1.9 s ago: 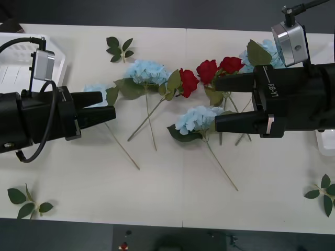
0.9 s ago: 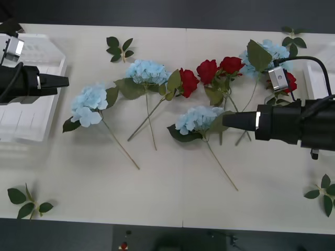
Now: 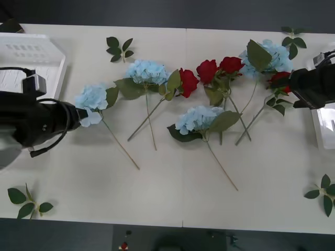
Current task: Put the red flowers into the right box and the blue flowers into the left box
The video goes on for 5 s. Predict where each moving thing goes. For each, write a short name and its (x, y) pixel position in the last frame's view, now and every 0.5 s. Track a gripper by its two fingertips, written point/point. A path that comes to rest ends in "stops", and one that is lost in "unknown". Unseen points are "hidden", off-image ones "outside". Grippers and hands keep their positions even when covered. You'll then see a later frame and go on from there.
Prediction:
blue hydrangea: (94, 110) (94, 110) (94, 108) (94, 107) (85, 96) (62, 71) (6, 29) hidden (12, 77) stops
blue hydrangea: (263, 61) (263, 61) (264, 65) (264, 69) (264, 71) (264, 70) (263, 60) (268, 63) stops
red rose: (277, 94) (277, 94) (276, 95) (276, 95) (275, 96) (274, 95) (282, 73) (319, 50) hidden hidden (334, 77)
robot's left gripper: (85, 115)/(56, 126) (108, 124)/(80, 135) (108, 112)/(82, 123) (100, 110)/(87, 116) (99, 110)/(98, 110) (65, 88)/(64, 88) outside outside outside (49, 74)/(18, 71) (126, 102)/(97, 100)
robot's right gripper: (274, 87)/(293, 104) (257, 90)/(278, 106) (255, 93)/(279, 106) (252, 98)/(274, 110) (262, 103)/(264, 105) (258, 104)/(258, 104) (267, 81)/(267, 81) (309, 66)/(310, 66) outside outside outside

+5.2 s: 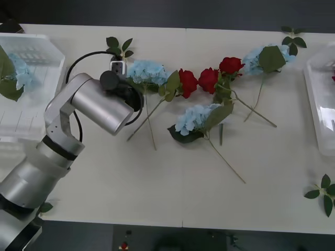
blue hydrangea: (12, 77) (12, 77) (12, 77) (12, 77) (12, 77) (12, 77) (12, 77) (15, 77) (19, 76) stops
blue hydrangea: (143, 83) (143, 83) (143, 85) (140, 86) (99, 63) (57, 41) (24, 23) hidden (8, 70) stops
blue hydrangea: (268, 63) (268, 63) (268, 63) (268, 63) (268, 61) (268, 59) (272, 50) (281, 30) (269, 29) (207, 41) (176, 40)
red rose: (220, 89) (220, 89) (220, 89) (220, 89) (220, 89) (220, 89) (219, 88) (218, 89) (219, 94) stops
robot's left gripper: (143, 99)/(115, 100) (151, 92)/(125, 93) (148, 96)/(124, 95) (144, 101)/(136, 100) (137, 92)/(136, 92) (85, 52)/(85, 52) outside outside outside (86, 84)/(62, 77) (103, 134)/(96, 110)
robot's right gripper: outside (305, 93)/(334, 94) (265, 76)/(287, 88) (258, 78)/(282, 85) (250, 82)/(265, 88) (257, 85)/(257, 85) (263, 73)/(263, 73) (278, 49)/(278, 49) (261, 71)/(261, 71) (207, 80)/(207, 80) (175, 80)/(175, 79)

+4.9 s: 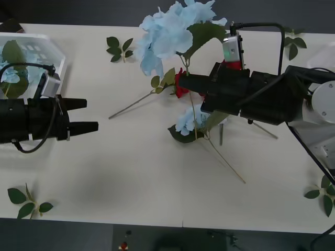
blue hydrangea: (179, 40) (166, 42) (155, 43) (149, 44) (117, 40) (42, 22) hidden hidden hidden hidden (2, 51)
robot's left gripper: (97, 123)/(87, 103) (160, 147)/(154, 127) (204, 132)/(195, 122) (200, 118)/(200, 118) (165, 106)/(165, 106) (61, 89)/(61, 89) outside outside outside (73, 76)/(46, 69) (143, 93)/(122, 73)
robot's right gripper: (180, 78)/(180, 78) (164, 81)/(164, 81) (162, 85)/(162, 84) (161, 85)/(163, 83) (154, 95)/(169, 75) (154, 97)/(167, 77) (178, 81)/(190, 77) (241, 83)/(260, 80) (251, 76)/(273, 84) (233, 81)/(255, 91) (226, 75)/(248, 85)

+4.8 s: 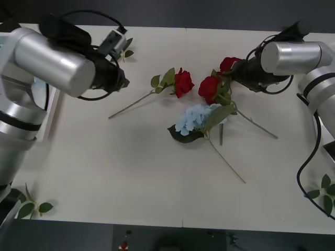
blue hydrangea: (2, 47) (3, 57) stops
red rose: (170, 86) (170, 86) (170, 86) (170, 86) (169, 83) (146, 93) (122, 104) (117, 106) (117, 107) (112, 83) (106, 53)
red rose: (220, 96) (220, 96) (220, 96) (220, 96) (233, 97) (301, 118) (319, 133) (316, 129) (312, 121) stops
red rose: (227, 81) (227, 81) (227, 83) (228, 85) (256, 65) (319, 42) (332, 112) (330, 127) (327, 122) stops
robot's left gripper: (125, 81)/(99, 65) (150, 104)/(132, 83) (153, 107)/(135, 87) (147, 103)/(135, 90) (147, 99)/(146, 99) (128, 116)/(128, 115) (114, 131)/(102, 123) (124, 114)/(103, 100) (125, 118)/(111, 110) (123, 111)/(123, 111) (127, 81)/(127, 81)
robot's right gripper: (228, 75)/(250, 87) (223, 80)/(246, 89) (228, 84)/(237, 87) (232, 87)/(233, 87) (251, 69)/(251, 69) outside outside outside outside outside (296, 68)/(322, 67)

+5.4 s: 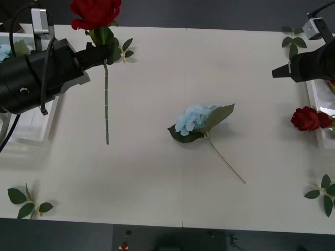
red rose: (100, 29) (119, 25) (127, 26) (136, 27) (154, 30) (176, 34) (191, 38) (186, 38) (234, 34) (319, 26) hidden
robot's left gripper: (109, 49)/(109, 49) (132, 36)/(132, 36) (148, 40)/(148, 41) (149, 42)/(149, 43) (161, 44)/(161, 45) (195, 58)/(195, 58) (205, 60)/(205, 60) (205, 59)/(204, 61) (163, 56)/(162, 73) (87, 91)/(77, 90) (96, 119)/(81, 107)
robot's right gripper: (275, 74)/(300, 70) (243, 121)/(264, 109) (217, 147)/(237, 133) (216, 129)/(230, 122) (213, 140)/(216, 117) (176, 137)/(182, 117) (166, 127)/(169, 119) (168, 123)/(168, 123) (189, 111)/(189, 110) (279, 84)/(279, 84) outside

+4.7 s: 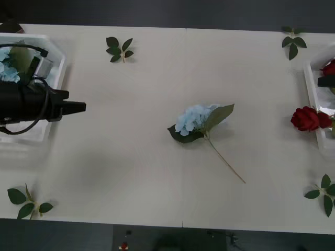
blue hydrangea: (201, 124) (201, 124) (201, 124) (201, 124) (201, 124) (201, 124) (201, 124) (201, 124) (200, 124) (197, 126) (193, 123)
red rose: hidden hidden (333, 59) (313, 75) (294, 90) (297, 88) stops
robot's left gripper: (85, 104)/(71, 94) (105, 122)/(90, 109) (123, 121)/(113, 100) (119, 134)/(115, 109) (129, 130)/(126, 98) (144, 130)/(132, 97) (152, 140)/(138, 108) (155, 137)/(139, 106) (153, 137)/(138, 108) stops
robot's right gripper: (317, 83)/(317, 83) outside outside outside (305, 81)/(327, 86) (239, 109)/(256, 102) (212, 137)/(227, 121) (201, 142)/(217, 126) (196, 144)/(212, 129) (199, 140)/(204, 136) (200, 138)/(200, 138)

